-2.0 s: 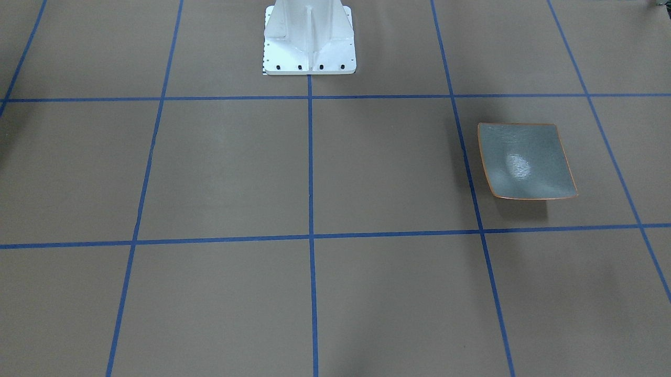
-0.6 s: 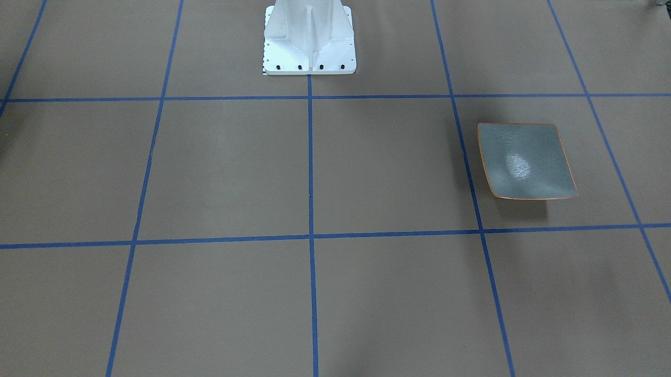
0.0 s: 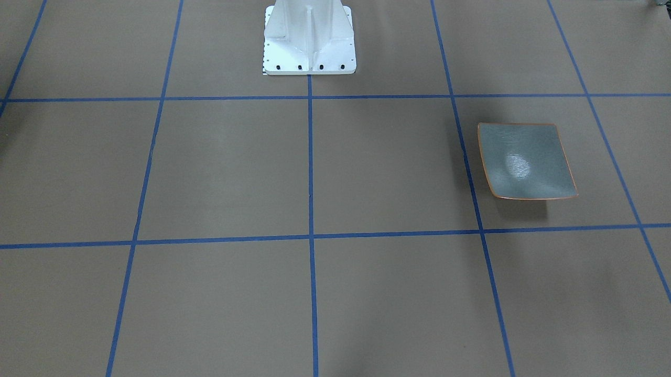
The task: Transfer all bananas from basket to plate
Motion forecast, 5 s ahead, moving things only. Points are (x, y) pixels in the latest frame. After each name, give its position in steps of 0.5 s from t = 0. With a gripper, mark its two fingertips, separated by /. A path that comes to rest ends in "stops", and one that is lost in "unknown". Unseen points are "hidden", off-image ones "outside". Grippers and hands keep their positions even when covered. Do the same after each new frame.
yellow banana with dark tip: hidden hidden hidden hidden hidden hidden hidden (24, 182) (85, 169) (194, 145) (276, 126)
robot's left gripper: outside outside outside outside outside outside outside outside (642, 218)/(597, 207) (527, 214)/(489, 205) (457, 188)/(426, 180)
robot's right gripper: outside outside outside outside outside outside outside outside (80, 218)/(64, 215) (188, 194)/(174, 191) (271, 154)/(259, 153)

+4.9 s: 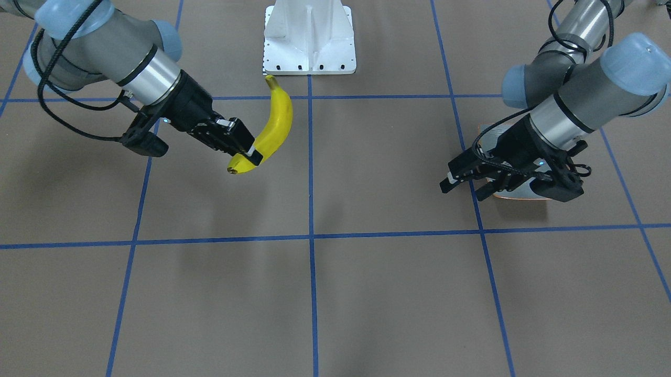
yellow banana with dark tip: (274, 128) (282, 123) (290, 118) (292, 116) (292, 116) (292, 116) (293, 116) (294, 116) (327, 122) (396, 136) (465, 146)
robot's left gripper: (475, 198)/(442, 190) (405, 157)/(377, 146) (352, 129)/(322, 112) (325, 115)/(294, 97) (314, 113)/(283, 95) (309, 114)/(281, 99) (299, 112)/(282, 102) (300, 112)/(286, 105) (314, 116)/(301, 110) (397, 129)/(385, 126) (478, 137)/(469, 139)
robot's right gripper: (259, 162)/(247, 161) (279, 147)/(267, 147) (281, 146)/(269, 146) (282, 145)/(270, 146) (282, 144)/(270, 144) (282, 143)/(271, 143) (283, 143)/(272, 143) (286, 136)/(262, 138) (274, 137)/(248, 141) (231, 159)/(209, 158) (206, 176)/(186, 172)

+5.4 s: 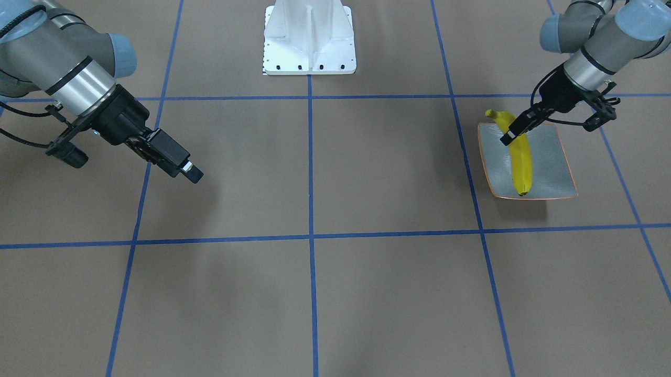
yellow banana with dark tip: (518, 153) (524, 157) (531, 162) (530, 163) (526, 163) stops
robot's left gripper: (510, 140)/(502, 143) (527, 146)/(519, 151) (547, 143)/(531, 149) (559, 145)/(539, 152) (585, 162)/(560, 166) (587, 168)/(560, 173) stops
robot's right gripper: (200, 180)/(180, 175) (199, 182)/(179, 177) (193, 184)/(174, 179) (129, 199)/(107, 194) (21, 215)/outside outside outside outside outside outside outside

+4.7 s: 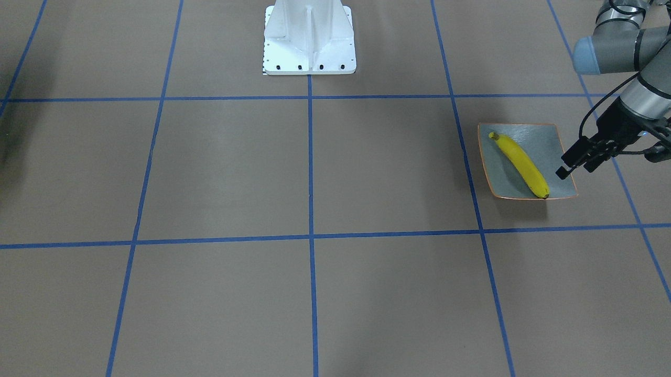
bright greenish-yellow banana: hidden hidden hidden hidden hidden hidden hidden hidden hidden (91, 133) (184, 122)
robot's left gripper: (585, 171)/(559, 177) (586, 172)/(559, 178) (586, 174)/(559, 179) (585, 174)/(559, 179) (584, 174)/(557, 180) (583, 174)/(557, 179) (583, 174)/(557, 179) (582, 175)/(556, 181) (546, 183)/(519, 186) (474, 180)/(448, 182) (410, 152)/(385, 154)
robot's right gripper: outside outside outside outside outside outside outside outside outside (81, 178)/(66, 179) (179, 168)/(165, 167)

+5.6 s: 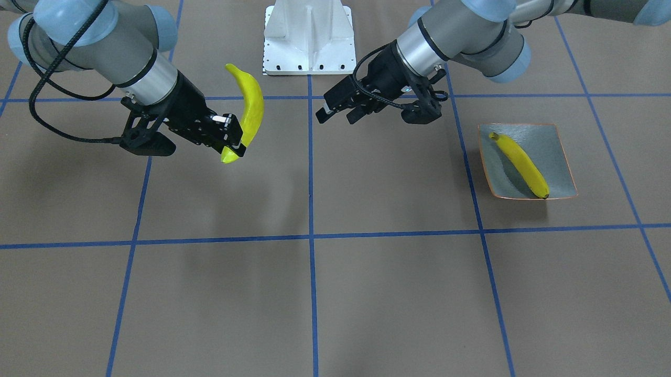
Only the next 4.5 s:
bright greenish-yellow banana: (250, 110) (262, 108) (272, 105) (277, 103) (280, 102) (281, 102) (282, 102) (283, 102) (309, 109) (402, 135)
robot's left gripper: (347, 122)/(318, 120) (310, 104)/(279, 99) (300, 99)/(269, 93) (291, 97)/(260, 91) (290, 98)/(259, 91) (287, 99)/(261, 93) (281, 100)/(266, 97) (281, 100)/(268, 97) (293, 103)/(280, 100) (380, 135)/(370, 136)
robot's right gripper: (243, 153)/(229, 153) (264, 148)/(250, 148) (267, 144)/(253, 145) (273, 141)/(259, 142) (276, 140)/(262, 140) (277, 139)/(262, 140) (277, 139)/(263, 139) (287, 131)/(256, 135) (285, 132)/(251, 136) (275, 140)/(240, 142)

